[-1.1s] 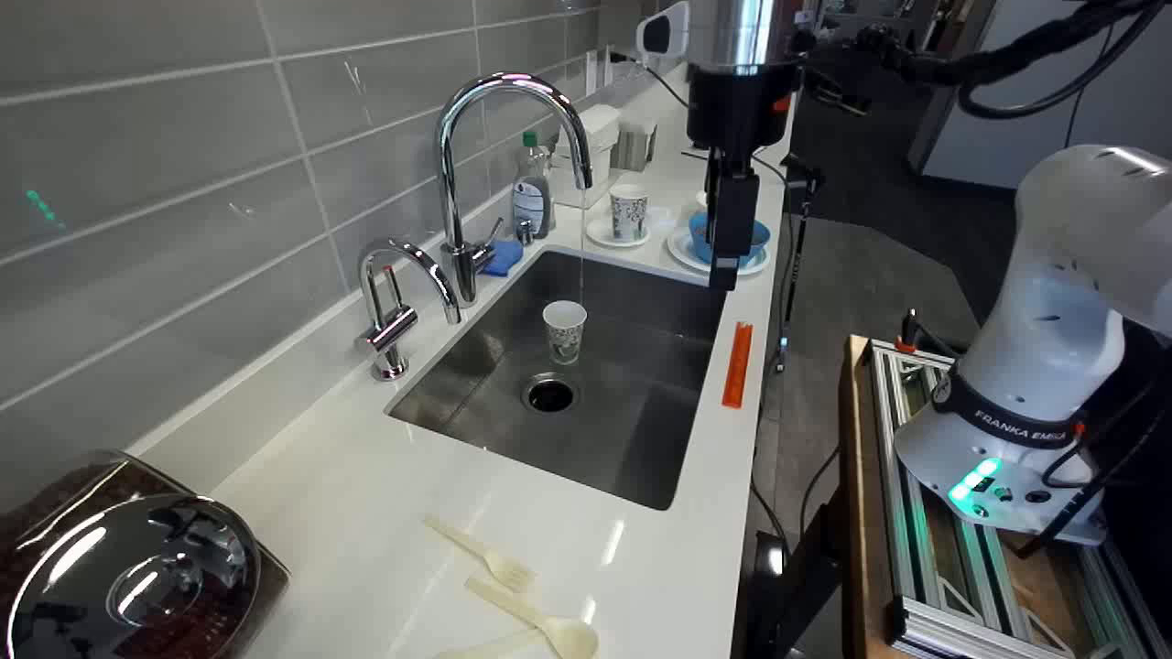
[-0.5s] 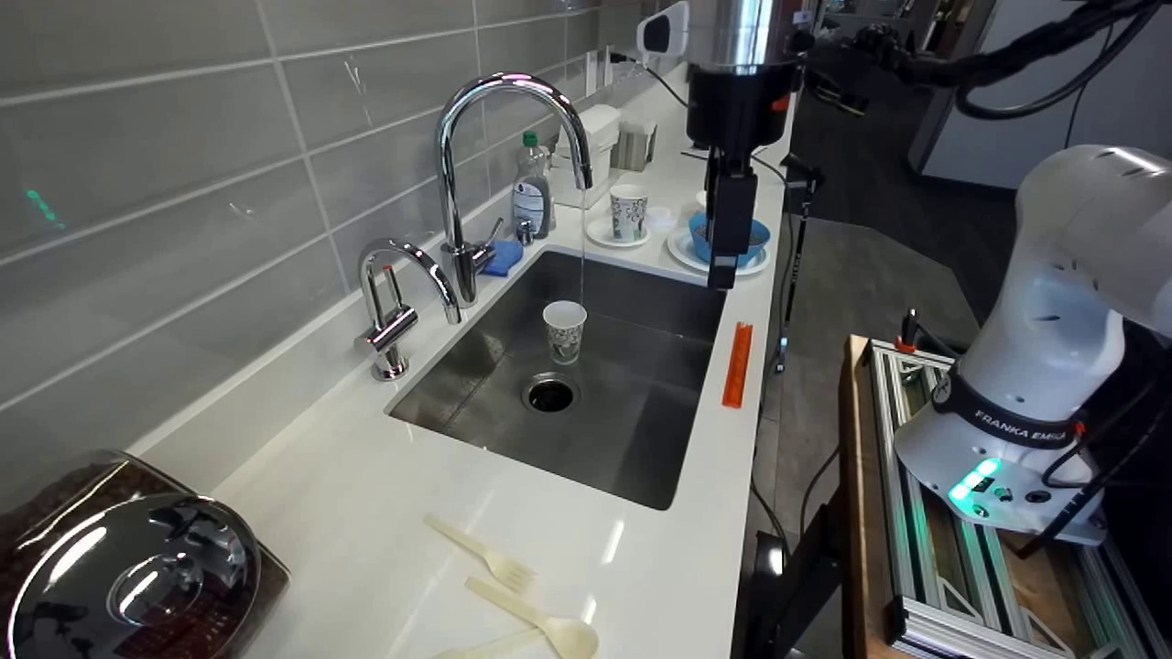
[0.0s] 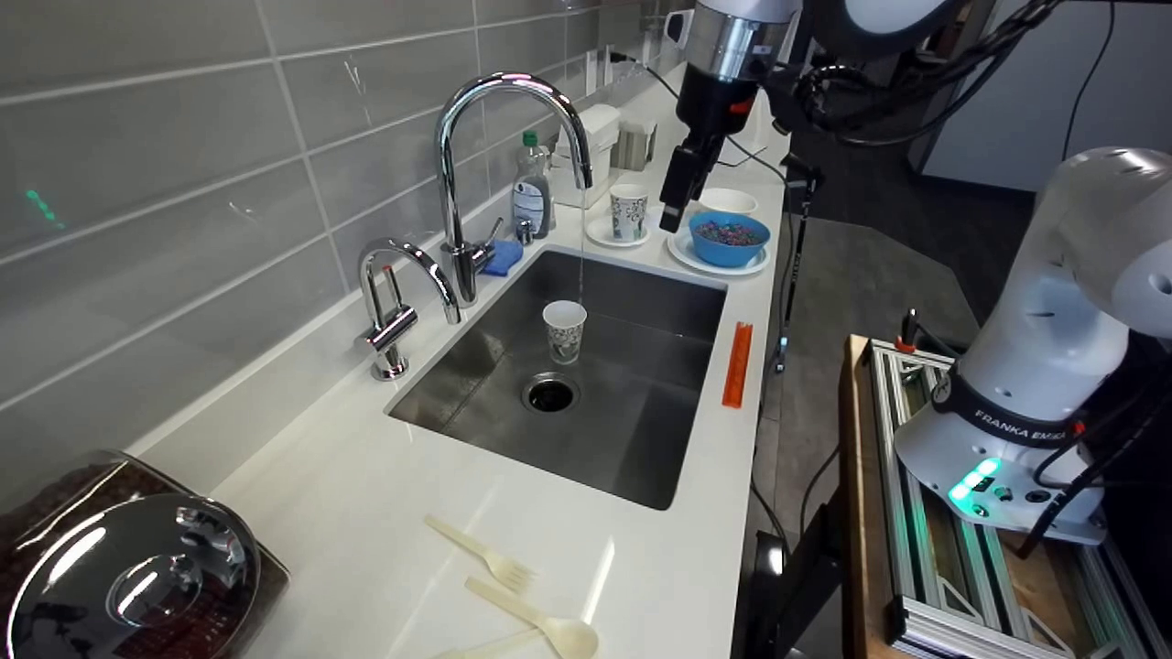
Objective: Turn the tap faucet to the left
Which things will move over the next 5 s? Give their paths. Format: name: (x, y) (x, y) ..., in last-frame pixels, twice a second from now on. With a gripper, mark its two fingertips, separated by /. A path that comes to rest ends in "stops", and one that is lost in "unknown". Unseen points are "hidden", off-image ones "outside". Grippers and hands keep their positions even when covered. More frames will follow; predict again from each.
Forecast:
gripper: (689, 197)/(668, 228) (659, 168)/(632, 189) (629, 166)/(601, 185) (598, 155)/(570, 174) (579, 149)/(551, 169) (551, 151)/(524, 172) (541, 139)/(516, 159) (541, 152)/(519, 173) (537, 161)/(516, 182) (545, 165)/(525, 188) (588, 171)/(573, 197)

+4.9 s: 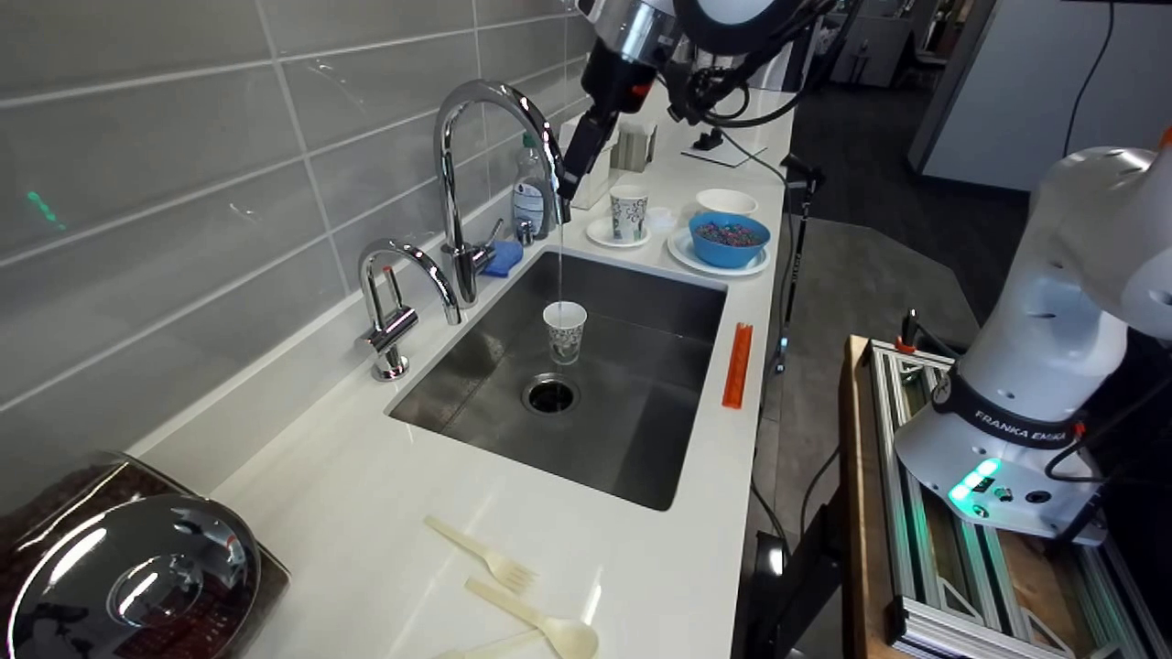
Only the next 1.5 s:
gripper: (580, 170)/(564, 195) (642, 183)/(632, 213) (675, 227)/(661, 261) (672, 226)/(650, 257)

